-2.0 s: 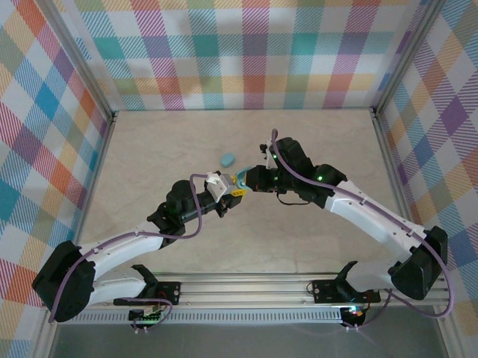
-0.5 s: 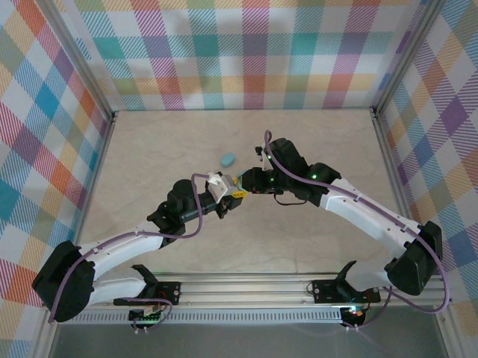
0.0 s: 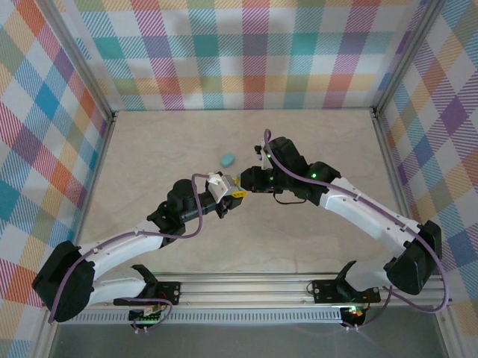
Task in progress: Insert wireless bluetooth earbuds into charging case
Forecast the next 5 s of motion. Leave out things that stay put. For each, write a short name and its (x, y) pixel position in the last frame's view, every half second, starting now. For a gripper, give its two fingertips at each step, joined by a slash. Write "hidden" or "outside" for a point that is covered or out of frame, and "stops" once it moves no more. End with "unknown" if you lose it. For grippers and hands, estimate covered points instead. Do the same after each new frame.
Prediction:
light blue charging case: (245, 180) (243, 179) (242, 181) (247, 180) (249, 178) (247, 176) (244, 173) (241, 168) (242, 162) (249, 158) (258, 157)
robot's left gripper: (242, 184)/(246, 191) (240, 183)/(244, 189) (234, 181)/(238, 187) (242, 186)/(245, 193) (244, 180)/(247, 187) (241, 177)/(245, 184) (239, 175)/(243, 181) (232, 169)/(237, 174) (237, 161)/(242, 167) stops
robot's right gripper: (242, 177)/(248, 177) (244, 174)/(251, 173) (252, 162)/(261, 161) (249, 147)/(258, 147) (244, 152)/(252, 151) (243, 156)/(252, 154) (246, 153)/(257, 151) (255, 148)/(264, 153) (246, 146)/(251, 152) (241, 150)/(244, 157) (239, 154)/(241, 157)

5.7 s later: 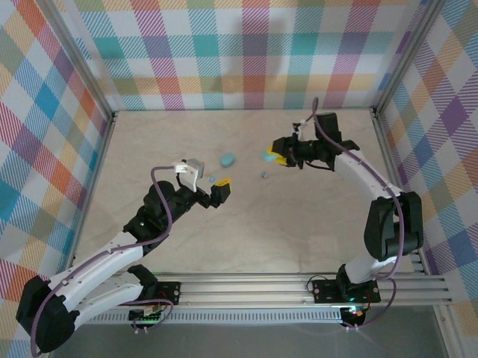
light blue charging case: (270, 156) (293, 178) (303, 182) (306, 181) (308, 180) stops
light blue charging case: (228, 160) (228, 160) (228, 160) hidden hidden hidden hidden hidden hidden hidden (235, 185)
robot's left gripper: (203, 164)/(227, 179) (195, 174)/(220, 184) (193, 182)/(219, 189) (194, 173)/(221, 180) (214, 159)/(232, 164) (220, 160)/(235, 165) (221, 160)/(234, 165) (225, 164)/(232, 167) (227, 174)/(233, 178) (228, 189)/(233, 195) (231, 188)/(236, 194)
robot's right gripper: (270, 150)/(273, 154) (298, 178)/(302, 181) (301, 179)/(310, 184) (310, 168)/(321, 173) (304, 169)/(316, 175) (298, 171)/(310, 176) (295, 170)/(307, 175) (294, 169)/(305, 175) (273, 169)/(282, 175) (244, 179)/(252, 185) (236, 181)/(245, 187)

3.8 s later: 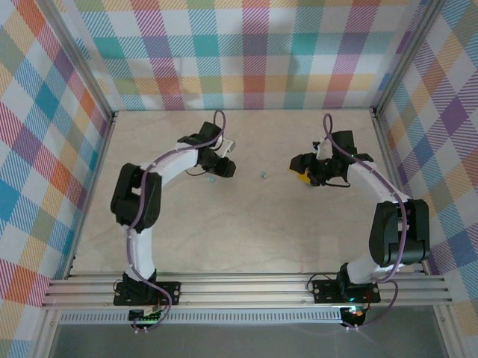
light blue charging case: hidden hidden (235, 184) (236, 186) (236, 186) (238, 173) (236, 170) (237, 164) (239, 159) stops
robot's left gripper: (224, 170)/(232, 174) (227, 190)/(232, 196) (230, 187)/(235, 193) (233, 189)/(237, 195) (232, 188)/(237, 195) (202, 172)/(220, 187) (217, 170)/(232, 184) (221, 152)/(233, 167) (230, 148)/(239, 163) (233, 152)/(240, 164) (233, 152)/(240, 164)
robot's right gripper: (289, 168)/(299, 174) (250, 176)/(258, 182) (238, 180)/(247, 186) (236, 183)/(244, 188) (236, 185)/(239, 187) (240, 168)/(243, 171) (239, 164)/(240, 168) (242, 155)/(243, 159) (243, 152)/(244, 156) stops

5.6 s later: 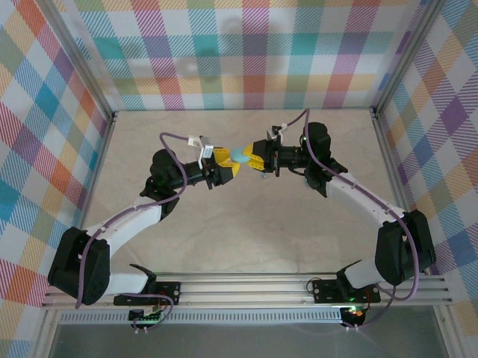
light blue charging case: (240, 155) (239, 157) (239, 157) (238, 157) (233, 165) (227, 173) (224, 177) (224, 177) (223, 177) (224, 180) (226, 185)
robot's left gripper: (235, 154)/(240, 165) (234, 153)/(241, 165) (237, 155)/(241, 164) (236, 157)/(239, 164) (227, 167)/(231, 173) (220, 176)/(224, 183) (221, 179)/(225, 186) (220, 178)/(224, 185) (219, 179)/(223, 185) (219, 180)/(223, 186) (222, 187)/(226, 194)
robot's right gripper: (245, 149)/(245, 154) (243, 151)/(244, 155) (243, 151)/(244, 156) (243, 149)/(244, 160) (256, 141)/(263, 144) (236, 177)/(247, 163) (232, 182)/(243, 164) (231, 177)/(244, 159) (231, 176)/(245, 158) (232, 177)/(245, 160) (233, 167)/(248, 152)

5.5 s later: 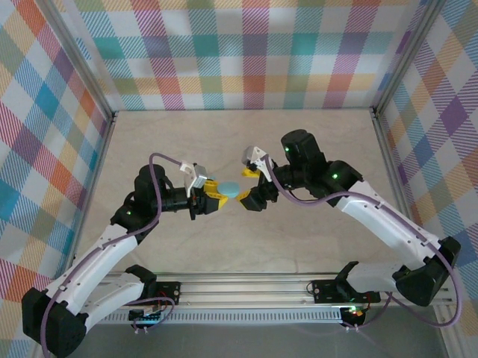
light blue charging case: (229, 189) (229, 191) (229, 191) (229, 189) (230, 188) (231, 185) (230, 182) (227, 181) (223, 181) (220, 182) (219, 183)
robot's left gripper: (224, 190)/(226, 197) (226, 192)/(228, 200) (226, 192)/(228, 199) (226, 191)/(228, 198) (226, 193)/(228, 200) (228, 190)/(230, 196) (225, 186)/(228, 192) (219, 186)/(223, 192) (215, 186)/(219, 192) stops
robot's right gripper: (237, 194)/(243, 170) (231, 192)/(234, 178) (231, 186)/(233, 178) (231, 181)/(235, 174) (236, 169)/(243, 160) (235, 166)/(243, 157) (243, 158)/(253, 151) (260, 162)/(266, 161) (262, 167)/(269, 165) (262, 170)/(270, 168) (262, 172)/(268, 170)

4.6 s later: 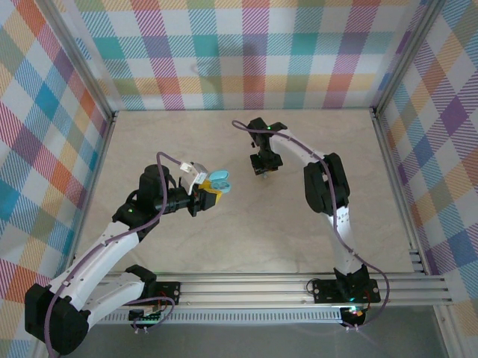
light blue earbud: (264, 175) (264, 175) (264, 175) hidden hidden hidden (227, 183) (222, 190) (222, 192) stops
robot's right gripper: (262, 170)/(269, 168) (261, 173)/(268, 171) (261, 174)/(266, 172) (257, 177)/(261, 176) (252, 163)/(255, 162) (245, 163)/(247, 162) (229, 177)/(230, 175) (223, 185)/(224, 183) (225, 188)/(226, 185) (224, 188)/(226, 185) (227, 196)/(228, 189)

